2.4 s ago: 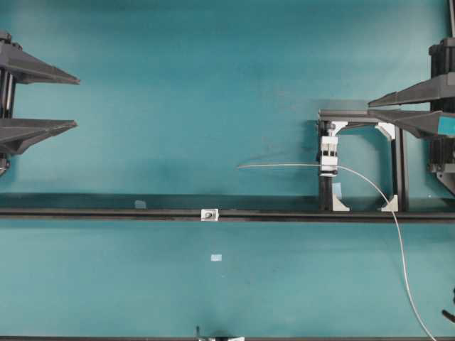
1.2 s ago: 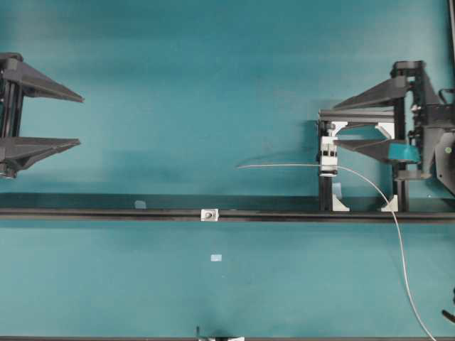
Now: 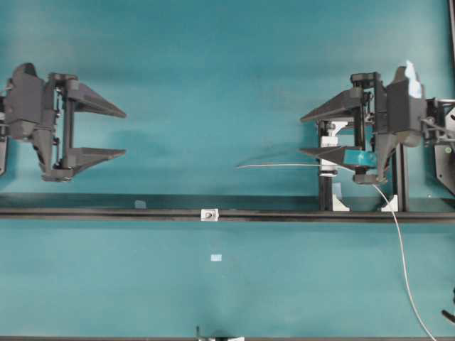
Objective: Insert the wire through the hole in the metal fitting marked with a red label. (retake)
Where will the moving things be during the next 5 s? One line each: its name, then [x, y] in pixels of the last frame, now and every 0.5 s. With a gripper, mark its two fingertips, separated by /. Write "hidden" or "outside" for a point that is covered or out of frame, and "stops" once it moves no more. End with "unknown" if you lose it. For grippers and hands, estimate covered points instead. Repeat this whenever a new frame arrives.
thin white wire: [381, 193] [381, 193] [381, 193] [381, 193] [381, 193] [381, 193] [381, 193] [381, 193] [371, 195] [362, 198] [358, 199]
robot's left gripper: [124, 121]/[123, 154] [147, 128]/[147, 160] [155, 131]/[155, 162] [155, 130]/[155, 162] [156, 130]/[155, 162] [156, 130]/[155, 162] [156, 130]/[155, 162] [157, 130]/[157, 162] [157, 130]/[157, 162] [158, 128]/[158, 160] [157, 136]/[155, 169]
robot's right gripper: [308, 155]/[308, 119] [292, 169]/[293, 136] [282, 172]/[284, 141] [274, 175]/[277, 144] [268, 175]/[271, 145] [266, 175]/[269, 145] [265, 175]/[268, 145] [268, 160]/[268, 159] [268, 160]/[268, 159] [268, 153]/[268, 152] [271, 151]/[272, 150]

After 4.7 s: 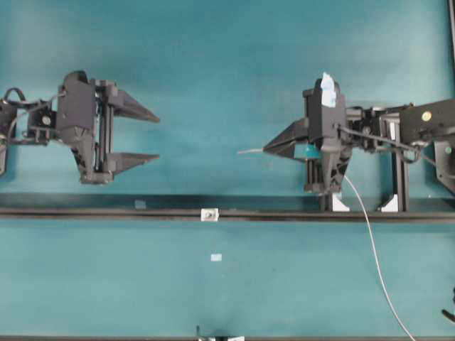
thin white wire: [359, 199] [358, 200] [357, 215] [356, 226] [352, 238] [351, 241] [351, 241] [352, 241] [351, 241] [349, 240] [345, 241]
robot's left gripper: [157, 126]/[156, 159] [158, 146]/[154, 179] [165, 158]/[161, 190] [171, 172]/[165, 204] [172, 181]/[165, 213] [181, 185]/[175, 217] [185, 186]/[179, 218] [186, 186]/[180, 217] [186, 187]/[180, 218] stops
robot's right gripper: [271, 151]/[271, 150] [269, 152]/[269, 151] [263, 175]/[263, 174] [267, 195]/[267, 194] [264, 215]/[264, 214] [260, 215]/[260, 214] [261, 218]/[261, 217] [261, 218]/[261, 217] [260, 219]/[260, 218] [258, 221]/[258, 219] [255, 220]/[255, 218]

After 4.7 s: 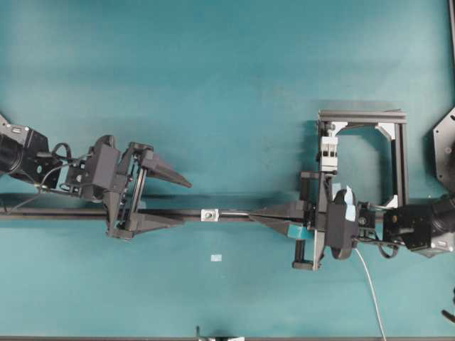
thin white wire: [348, 240] [344, 241] [341, 242] [335, 243] [327, 245] [319, 246] [314, 246] stops
robot's left gripper: [188, 189]/[182, 220] [189, 190]/[183, 221] [190, 190]/[183, 221] [190, 190]/[183, 222] [190, 190]/[184, 222] [191, 191]/[185, 222] [192, 194]/[185, 225] [195, 196]/[188, 227] [194, 211]/[193, 213] stops
robot's right gripper: [256, 219]/[256, 218] [254, 220]/[254, 219] [251, 220]/[251, 219] [245, 219]/[246, 218] [238, 220]/[238, 219] [231, 220]/[232, 218] [227, 219]/[228, 218] stops

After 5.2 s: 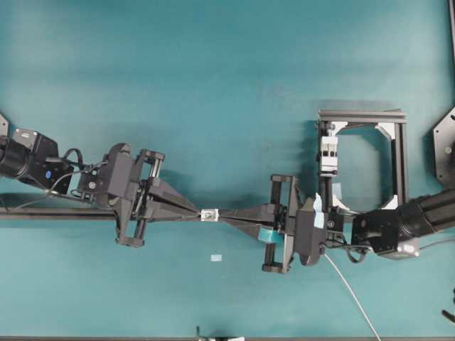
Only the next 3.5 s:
thin white wire: [314, 245] [313, 244] [291, 247] [274, 242] [265, 234] stops
robot's left gripper: [195, 213]/[195, 213] [195, 215]/[194, 215] [180, 212]/[179, 212] [150, 207]/[150, 207] [128, 209]/[128, 209] [126, 212]/[126, 212] [134, 207]/[129, 225] [137, 201]/[128, 228]
robot's right gripper: [228, 218]/[228, 217] [224, 238]/[229, 201] stops

